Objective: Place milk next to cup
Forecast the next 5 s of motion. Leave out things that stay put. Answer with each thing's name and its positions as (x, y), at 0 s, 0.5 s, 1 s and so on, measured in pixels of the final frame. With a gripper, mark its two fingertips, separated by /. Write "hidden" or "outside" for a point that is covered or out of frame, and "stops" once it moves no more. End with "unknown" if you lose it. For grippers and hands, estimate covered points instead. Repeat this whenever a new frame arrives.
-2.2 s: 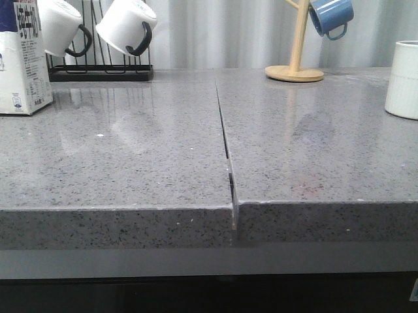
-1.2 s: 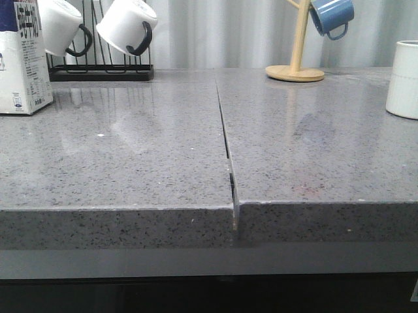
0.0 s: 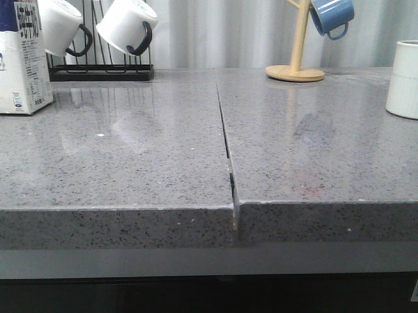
white HOME mug: (408, 80) (408, 80) (409, 79) (410, 78) (411, 78) (385, 44) (241, 64) (234, 80) (231, 85) stops
robot's right gripper: outside outside outside outside outside outside (270, 72)/(273, 72) (264, 87)/(267, 87) (254, 86)/(276, 86) (270, 73)/(292, 73) (356, 55)/(356, 55)

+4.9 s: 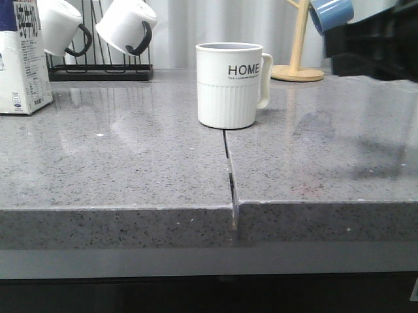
robot's left gripper: outside outside outside outside outside outside outside outside outside outside/(26, 32) outside/(25, 36)
robot's right gripper: (340, 62)/(340, 62) outside outside stops

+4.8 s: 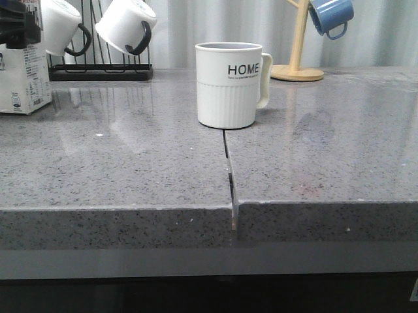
blue and white milk carton: (21, 56) (22, 50) (77, 40) (105, 47) (132, 53) (150, 57) stops
robot's left gripper: outside/(29, 36) outside/(28, 30) (60, 11)/(90, 6) (122, 15)/(152, 8) (142, 30)/(171, 23) (137, 37)/(181, 28) (128, 25)/(177, 13) outside outside stops

